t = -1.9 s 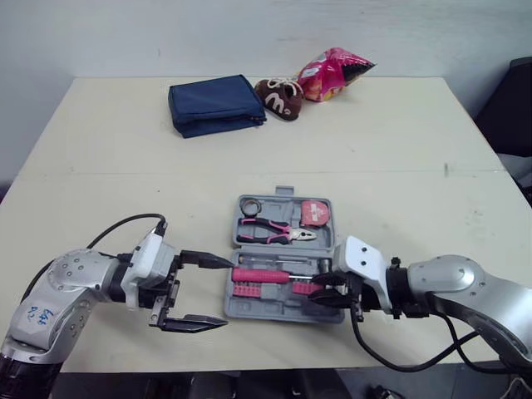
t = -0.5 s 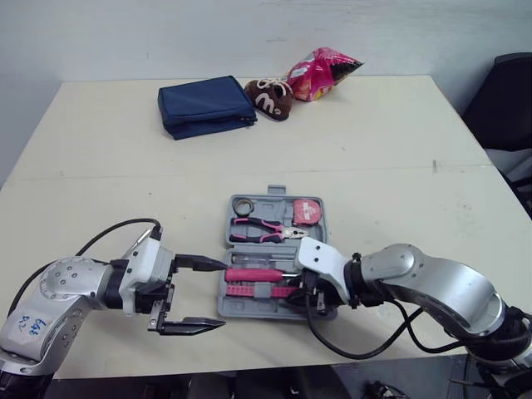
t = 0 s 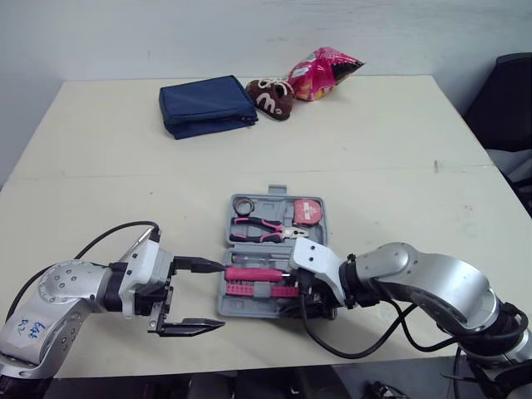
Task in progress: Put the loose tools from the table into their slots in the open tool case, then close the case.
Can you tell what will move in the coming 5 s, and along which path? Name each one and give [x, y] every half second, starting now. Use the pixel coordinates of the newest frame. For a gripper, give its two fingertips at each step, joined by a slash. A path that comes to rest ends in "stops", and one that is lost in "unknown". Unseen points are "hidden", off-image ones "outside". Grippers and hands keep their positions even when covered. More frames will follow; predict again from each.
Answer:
pink-handled screwdriver: [116, 267] [116, 267] [116, 267] [118, 266] [119, 266] [117, 266] [116, 267] [117, 269] [136, 273] [220, 284] [281, 297]
left gripper: [227, 268]/[225, 323] [224, 265]/[223, 319] [224, 265]/[223, 318] [199, 259]/[203, 308] [160, 256]/[171, 296] [121, 256]/[139, 288] [81, 256]/[107, 279] [98, 266]/[116, 281] [127, 275]/[138, 284] [204, 280]/[210, 294] [262, 290]/[267, 305]
right gripper: [284, 278]/[278, 312] [287, 277]/[287, 298] [286, 286]/[287, 291] [312, 273]/[311, 282] [353, 251]/[346, 271] [395, 232]/[379, 265] [436, 214]/[412, 259] [415, 226]/[396, 276] [397, 239]/[384, 294] [397, 258]/[391, 317] [395, 268]/[391, 327]

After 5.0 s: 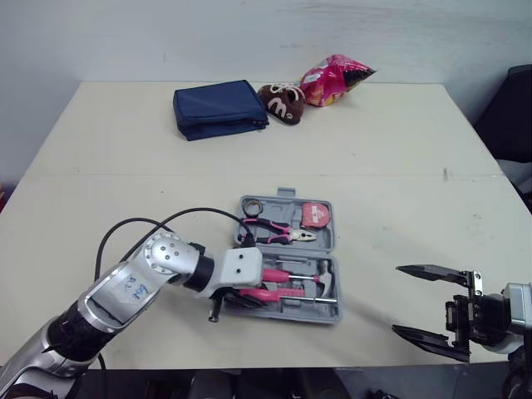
pink-handled screwdriver: [281, 297] [286, 303] [288, 303] [288, 304] [288, 304] [288, 305] [288, 306] [285, 303] [282, 300] stops
left gripper: [262, 290]/[267, 305] [268, 295]/[273, 312] [273, 291]/[276, 319] [274, 295]/[277, 311] [270, 294]/[272, 300] [245, 272]/[246, 277] [220, 249]/[220, 253] [225, 241]/[225, 244] [240, 241]/[239, 244] [220, 235]/[223, 242] [158, 224]/[176, 239]
right gripper: [395, 268]/[391, 327] [395, 271]/[390, 329] [395, 272]/[388, 329] [391, 265]/[383, 322] [386, 260]/[377, 313] [378, 261]/[370, 296] [370, 261]/[363, 278] [350, 256]/[347, 264] [328, 247]/[330, 252] [343, 237]/[341, 246] [404, 233]/[386, 254]

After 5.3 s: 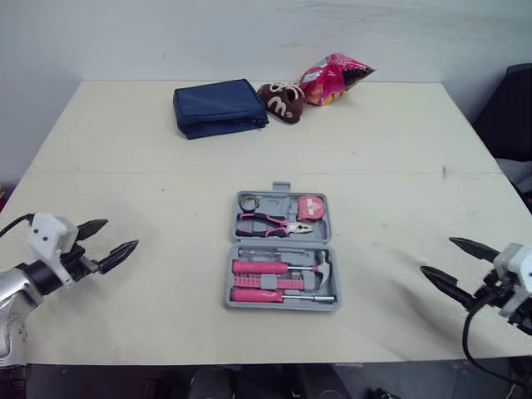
grey plastic tool case: [283, 252] [281, 250] [278, 249] [275, 248] [276, 243] [283, 234] [288, 242] [294, 263] [299, 263] [290, 251] [288, 248]
pink bit holder: [290, 284] [289, 283] [288, 283] [285, 282] [285, 277] [290, 268] [293, 263] hidden hidden hidden hidden
pink-handled screwdriver: [283, 297] [281, 296] [279, 295] [277, 294] [278, 290] [284, 281] [287, 275] hidden hidden hidden hidden
left gripper: [108, 220]/[139, 240] [173, 220]/[188, 232] [238, 219]/[237, 224] [239, 217]/[238, 222] [238, 212]/[238, 219] [233, 203]/[235, 214] [203, 210]/[211, 230] [182, 215]/[195, 245] [243, 205]/[247, 217] [255, 225]/[254, 230] [251, 235]/[251, 239]
right gripper: [449, 239]/[420, 268] [383, 230]/[369, 247] [318, 222]/[318, 226] [314, 218]/[315, 222] [316, 213]/[316, 217] [325, 204]/[322, 209] [349, 213]/[339, 226] [369, 257]/[359, 272] [345, 296]/[345, 300] [331, 265]/[331, 269] [325, 244]/[325, 247]

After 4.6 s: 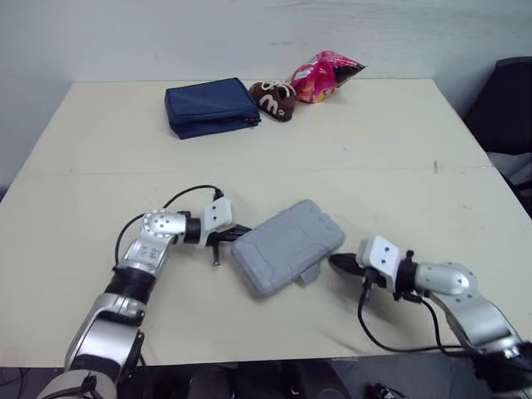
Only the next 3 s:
grey plastic tool case: [288, 249] [288, 248] [288, 248] [287, 248] [285, 249] [274, 249] [274, 249]
left gripper: [254, 229]/[253, 234] [250, 237]/[250, 240] [289, 239]/[288, 243] [306, 238]/[305, 243] [307, 236]/[306, 240] [300, 234]/[299, 239] [216, 216]/[220, 234]
right gripper: [329, 257]/[329, 261] [323, 240]/[324, 244] [334, 248]/[334, 252] [330, 252]/[330, 257] [316, 254]/[316, 259] [305, 256]/[304, 261] [371, 252]/[368, 269]

